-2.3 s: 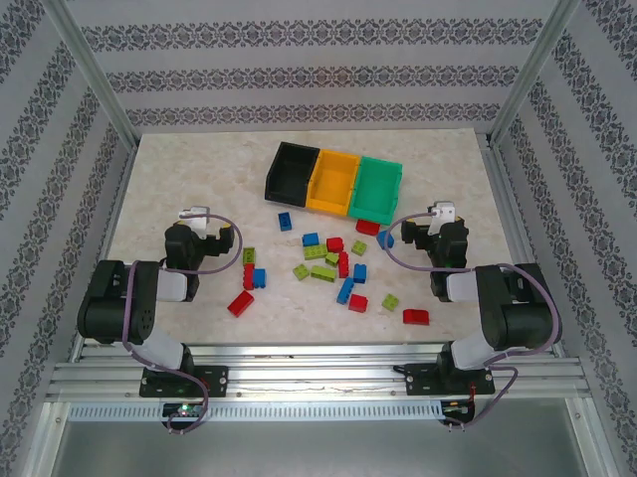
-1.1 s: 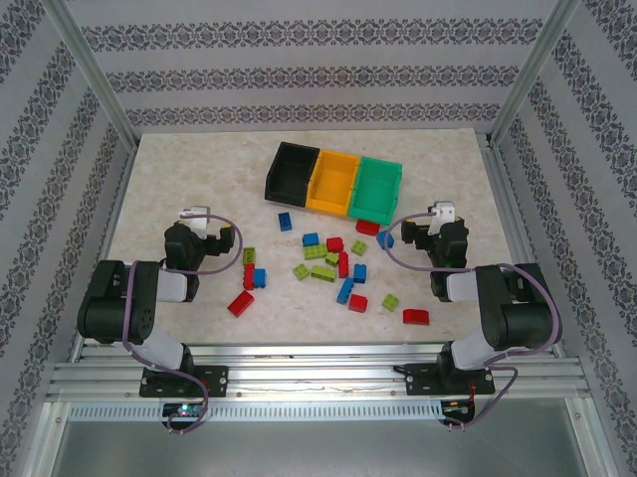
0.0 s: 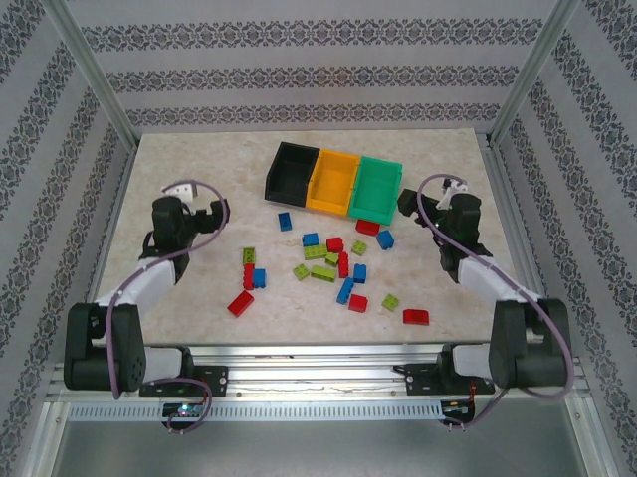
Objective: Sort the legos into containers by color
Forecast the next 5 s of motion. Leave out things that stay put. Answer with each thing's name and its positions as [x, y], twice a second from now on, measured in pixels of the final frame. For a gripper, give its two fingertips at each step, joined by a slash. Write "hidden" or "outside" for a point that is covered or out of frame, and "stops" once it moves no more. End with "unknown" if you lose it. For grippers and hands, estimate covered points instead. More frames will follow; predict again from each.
black bin: [292, 174] [292, 174] [291, 175] [280, 187] [265, 200] stops
yellow bin: [333, 183] [333, 183] [332, 183] [322, 189] [310, 198] stops
green bin: [376, 190] [376, 190] [375, 190] [366, 192] [353, 195] stops
blue square brick: [385, 240] [385, 240] [385, 240] [385, 240] [385, 240] [385, 240] [385, 240] hidden hidden [350, 204] [349, 191]
small blue brick: [285, 222] [285, 222] [285, 222] [282, 227] [278, 235] stops
robot's left gripper: [188, 205]/[221, 202] [242, 183]/[266, 177] [252, 178]/[274, 177] [236, 201]/[259, 203] [220, 207]/[248, 211] [215, 223]/[245, 223] [210, 238]/[240, 236] [212, 232]/[240, 229] [211, 233]/[240, 230] [212, 234]/[241, 231] [221, 244]/[249, 240]
robot's right gripper: [406, 192]/[432, 202] [385, 217]/[405, 231] [381, 216]/[399, 230] [377, 218]/[394, 234] [371, 217]/[388, 231] [373, 225]/[393, 234] [378, 236]/[390, 239] [372, 240]/[387, 243] [377, 229]/[385, 230] [354, 183]/[371, 185] [363, 209]/[378, 212]

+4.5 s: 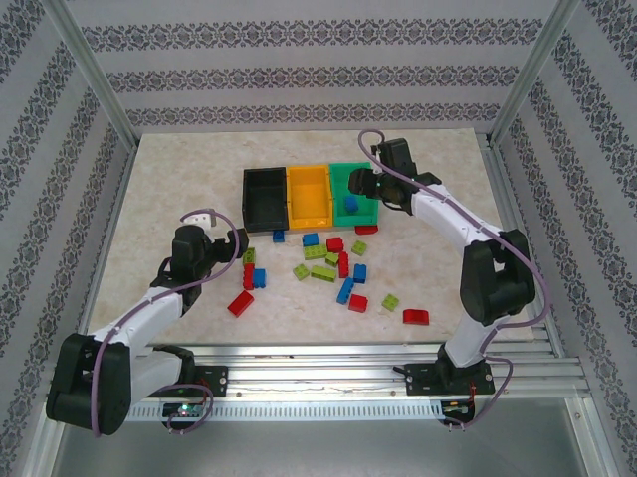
blue square brick: [350, 204] [349, 191] [348, 178] [348, 178] [348, 178] [348, 178] [348, 178] hidden hidden hidden [348, 178]
red curved brick: [366, 228] [367, 227] [368, 226] [368, 226] [368, 226] hidden hidden hidden [304, 193] [301, 188] [300, 185]
robot's left gripper: [212, 234]/[241, 231] [221, 244]/[249, 240] [220, 242]/[248, 238] [220, 240]/[248, 236] stops
robot's right gripper: [354, 182]/[371, 185] [363, 209]/[378, 212] [360, 197]/[374, 200] [364, 222]/[388, 223] [355, 228]/[379, 225] [360, 231]/[374, 229] [370, 236]/[380, 235] [349, 226]/[358, 224] [313, 203]/[331, 201] [330, 240]/[349, 237] [327, 244]/[343, 241]

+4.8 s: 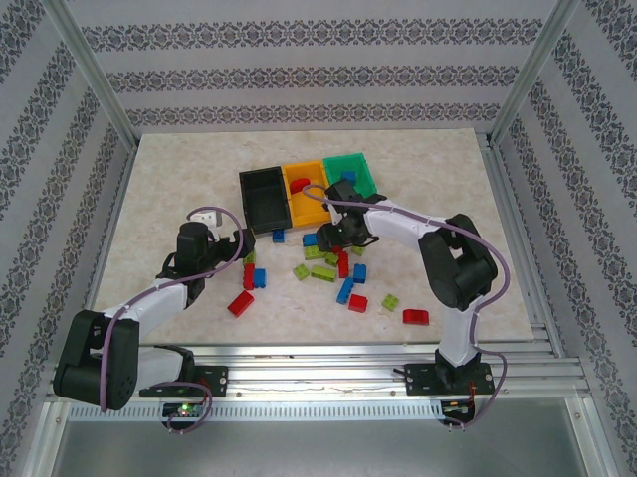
red square brick: [334, 244] hidden hidden [310, 197] [315, 200] stops
robot's left gripper: [220, 236]/[248, 232] [220, 236]/[248, 232] [220, 236]/[248, 232] [220, 236]/[248, 232] [213, 235]/[242, 230] [201, 238]/[230, 233] [224, 276]/[246, 265] [229, 290]/[248, 283] [232, 291]/[252, 286] [236, 284]/[254, 281] [230, 281]/[248, 279]
robot's right gripper: [324, 244]/[343, 241] [330, 243]/[342, 240] [312, 191]/[327, 187] [311, 207]/[330, 203] [336, 224]/[356, 221] [348, 240]/[367, 237] [343, 234]/[361, 233] stops

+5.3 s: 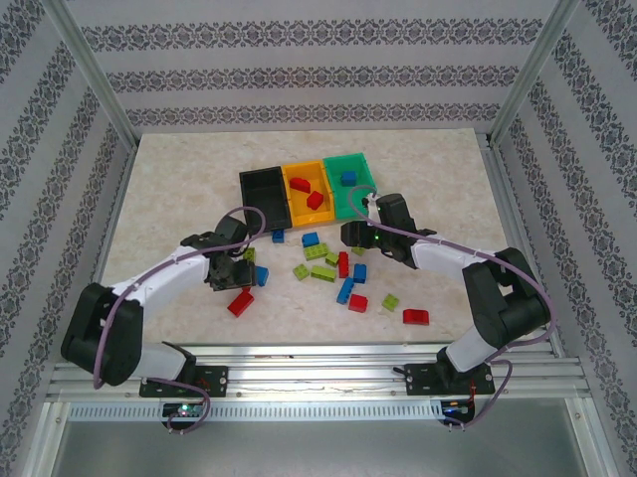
long red brick: [247, 279] hidden hidden [265, 210] [262, 209] [259, 207] stops
red rectangular brick: [240, 303] [240, 303] [240, 303] [240, 303] [240, 303] [240, 303] [240, 303] [247, 305] [255, 307] stops
robot's left gripper: [231, 283]/[249, 281] [239, 285]/[247, 284] [247, 258]/[253, 257] [255, 207]/[266, 207] [245, 220]/[260, 218] [236, 265]/[252, 262] [226, 303]/[245, 297] [225, 305]/[248, 302] [242, 306]/[267, 304] [245, 299]/[270, 304] [248, 304]/[263, 308]

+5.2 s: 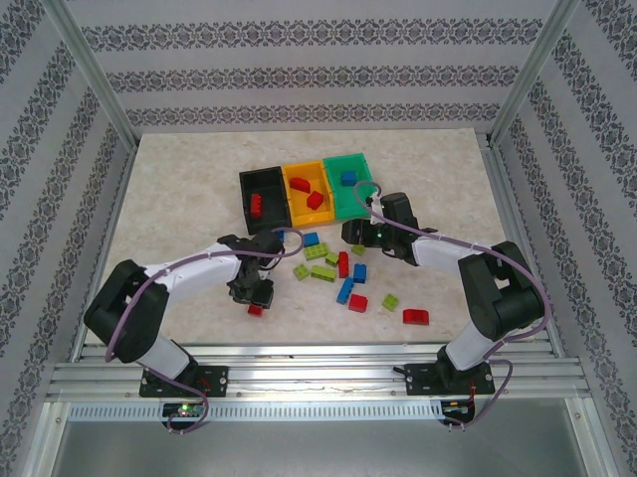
red rectangular brick: [257, 304] [267, 268] [276, 233] hidden [268, 197] [268, 197] [268, 197] [268, 197] [268, 197] [268, 197] [269, 202]
long red brick: [343, 264] [343, 264] [343, 264] [343, 264] [343, 264] [343, 264] [343, 264] [347, 264] [317, 236] [280, 200] [268, 191]
robot's left gripper: [253, 303]/[263, 305] [265, 269]/[275, 270] [262, 210]/[276, 209] [252, 203]/[274, 203] [227, 229]/[254, 231] [223, 245]/[254, 247] [223, 240]/[254, 242] [213, 240]/[244, 238] [201, 247]/[230, 240] stops
robot's right gripper: [344, 230]/[361, 232] [343, 230]/[360, 232] [342, 229]/[358, 231] [342, 229]/[358, 231] [345, 244]/[362, 246] [332, 261]/[351, 257] [338, 268]/[354, 264] [342, 269]/[349, 268] [334, 243]/[340, 242] [284, 208]/[289, 207] [272, 197]/[286, 194]

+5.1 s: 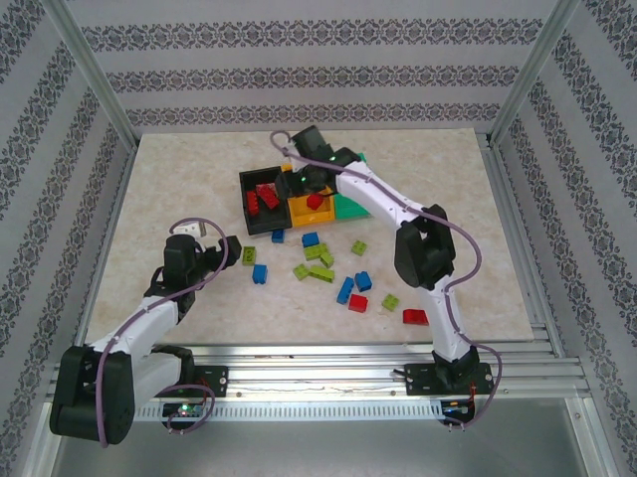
black bin: [265, 200] [265, 200] [266, 199] [267, 199] [266, 200] [265, 201] [258, 210] stops
yellow bin: [308, 193] [308, 193] [309, 192] [310, 192] [309, 192] [308, 193] [301, 202] [302, 202] [304, 203] stops
green bin: [350, 186] [350, 186] [352, 186] [352, 186] [352, 186] [350, 186] [343, 192] [345, 192] [347, 193] [348, 194] [346, 199]
red square brick: [315, 200] [315, 200] [316, 200] [317, 200] [316, 200] [315, 201] [308, 208] [309, 208] [310, 208] [312, 209] [314, 217]
long red brick: [252, 203] [252, 203] [253, 202] [254, 202] [253, 202] [252, 204] [245, 214] stops
red rectangular brick: [269, 204] [270, 204] [271, 203] [272, 203] [271, 203] [270, 205] [263, 214] stops
long red brick: [267, 191] [268, 191] [269, 190] [270, 190] [269, 191] [268, 192] [260, 201] stops
small blue brick: [278, 235] [278, 235] [278, 235] [278, 235] [277, 235] [277, 236] [275, 243] [275, 244] stops
robot's right gripper: [282, 190]/[296, 187] [299, 177]/[312, 173] [299, 183]/[310, 177] [299, 185]/[309, 179] [300, 188]/[310, 184] [298, 189]/[309, 185] [291, 197]/[303, 194] [293, 194]/[305, 187] [295, 198]/[305, 191] [300, 203]/[309, 196] [299, 216]/[309, 210]

